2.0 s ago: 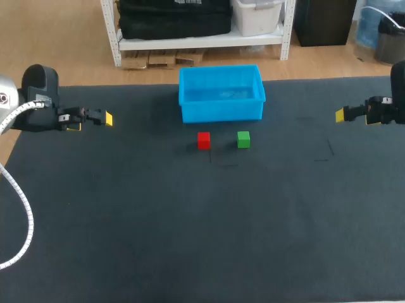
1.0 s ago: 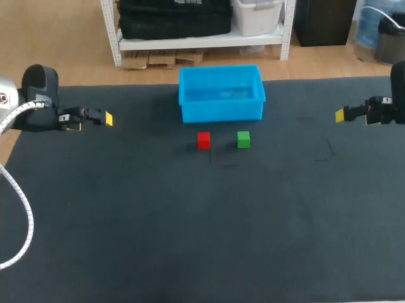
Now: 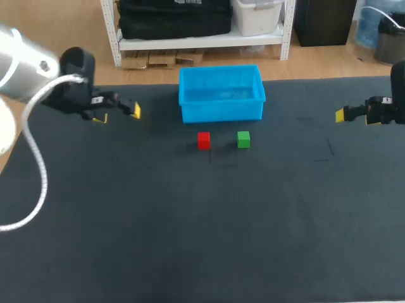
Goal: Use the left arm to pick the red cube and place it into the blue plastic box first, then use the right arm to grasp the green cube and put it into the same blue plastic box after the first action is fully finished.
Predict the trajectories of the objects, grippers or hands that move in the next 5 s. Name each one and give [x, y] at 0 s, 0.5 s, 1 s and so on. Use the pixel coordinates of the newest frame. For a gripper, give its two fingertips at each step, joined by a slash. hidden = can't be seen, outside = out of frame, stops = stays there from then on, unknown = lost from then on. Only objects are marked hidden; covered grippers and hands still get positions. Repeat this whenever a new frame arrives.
robot's left gripper: [106, 119]/[137, 115] [125, 118]/[159, 115] [125, 117]/[159, 114] [141, 126]/[177, 122] [166, 126]/[201, 123] [177, 130]/[211, 129] [178, 129]/[212, 128] [182, 134]/[215, 131] [184, 142]/[216, 140] [184, 142]/[216, 140] [195, 143]/[206, 142]

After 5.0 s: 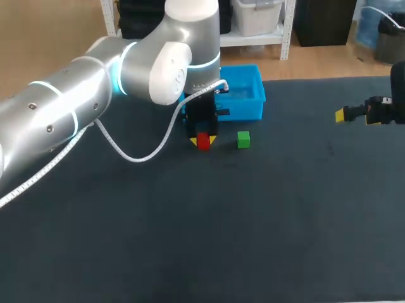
red cube: [203, 141] [203, 137] [201, 121] [198, 107] [194, 95] [185, 93] [182, 91] [187, 87] [192, 83] [197, 84] [199, 87]
robot's left gripper: [195, 143]/[206, 142] [196, 141]/[207, 140] [193, 117]/[205, 117] [190, 100]/[202, 100] [188, 94]/[200, 95] [178, 90]/[190, 92] [176, 92]/[187, 94] [178, 87]/[189, 89] [186, 81]/[196, 83] [195, 85]/[204, 86] [196, 86]/[205, 87]

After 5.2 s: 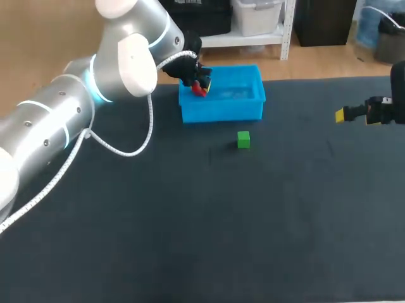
robot's left gripper: [197, 89]/[206, 90] [198, 91]/[208, 93] [193, 83]/[219, 89] [186, 68]/[214, 74] [160, 75]/[190, 79] [142, 102]/[172, 109] [128, 121]/[158, 129] stops
robot's right gripper: [337, 120]/[365, 122] [337, 120]/[365, 122] [337, 120]/[365, 122] [337, 120]/[365, 122] [337, 120]/[365, 122] [337, 120]/[365, 122] [337, 120]/[365, 122] [319, 117]/[348, 112] [282, 119]/[316, 112] [273, 121]/[308, 115] [273, 123]/[310, 119]

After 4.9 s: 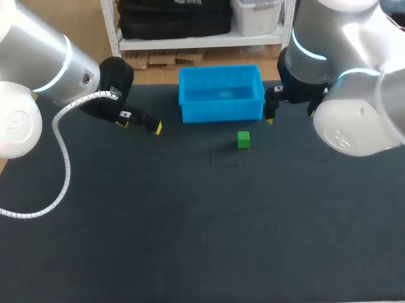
green cube: [244, 140] [244, 140] [244, 140] [244, 140] [244, 140] [244, 140] [244, 140] [245, 136] [247, 129] [252, 103] [259, 102]
robot's right gripper: [272, 121]/[308, 115] [255, 120]/[292, 123] [236, 131]/[271, 132] [234, 135]/[268, 135] [229, 140]/[261, 138] [229, 140]/[261, 137] [232, 143]/[264, 140] [241, 144]/[252, 143] [240, 132]/[251, 132] [243, 105]/[255, 105] [249, 105]/[262, 105]

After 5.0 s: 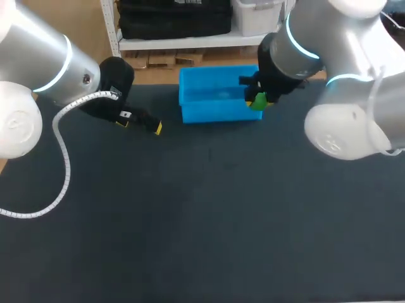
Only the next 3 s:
green cube: [259, 102] [252, 94] [241, 85] [239, 78] [238, 79] hidden hidden
robot's right gripper: [249, 105]/[262, 105] [242, 96]/[254, 96] [234, 87]/[245, 87] [232, 79]/[243, 79] [229, 81]/[240, 81] [230, 86]/[240, 86] [231, 89]/[243, 89]

